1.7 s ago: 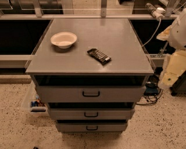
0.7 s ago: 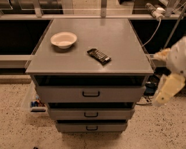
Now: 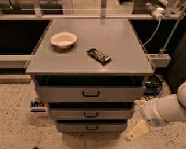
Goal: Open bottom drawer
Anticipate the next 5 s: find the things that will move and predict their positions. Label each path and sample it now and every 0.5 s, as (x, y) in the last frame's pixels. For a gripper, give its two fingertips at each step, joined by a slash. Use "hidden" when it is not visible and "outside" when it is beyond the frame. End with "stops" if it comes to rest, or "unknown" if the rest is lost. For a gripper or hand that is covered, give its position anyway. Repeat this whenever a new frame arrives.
robot gripper: (135, 101)/(127, 139) (132, 110)/(122, 146) (128, 130)/(116, 148) (124, 138)/(112, 148) (122, 139)/(110, 148) (123, 135)/(109, 148) (123, 125)/(109, 148) (118, 129)/(108, 148) (114, 133)/(109, 142) (113, 132)/(111, 134) (116, 125)/(114, 127)

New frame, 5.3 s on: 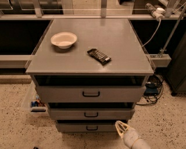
robot gripper: (118, 121)/(116, 123) (115, 123)/(112, 125) (111, 129)/(109, 131) (108, 137)/(106, 138) (107, 137)/(106, 139) (108, 134)/(107, 136) (111, 129)/(110, 130) (112, 127)/(111, 129) (113, 126)/(112, 127) (115, 122)/(114, 123) (116, 120)/(115, 122)

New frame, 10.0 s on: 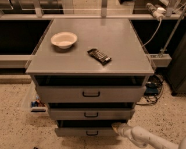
grey drawer with black handle: (92, 129) (92, 130) (92, 131) (92, 131) (92, 130) (92, 130) (92, 131) (92, 134) (92, 136) stops
robot gripper: (112, 124)/(112, 125) (114, 127)/(113, 128) (115, 129)/(114, 130) (114, 126)/(113, 128) (111, 124)/(111, 126) (110, 124)/(109, 126) (112, 126)/(111, 128) (114, 131)/(113, 133) (115, 134)/(114, 136) (115, 136)/(114, 138) (114, 136)/(113, 138)

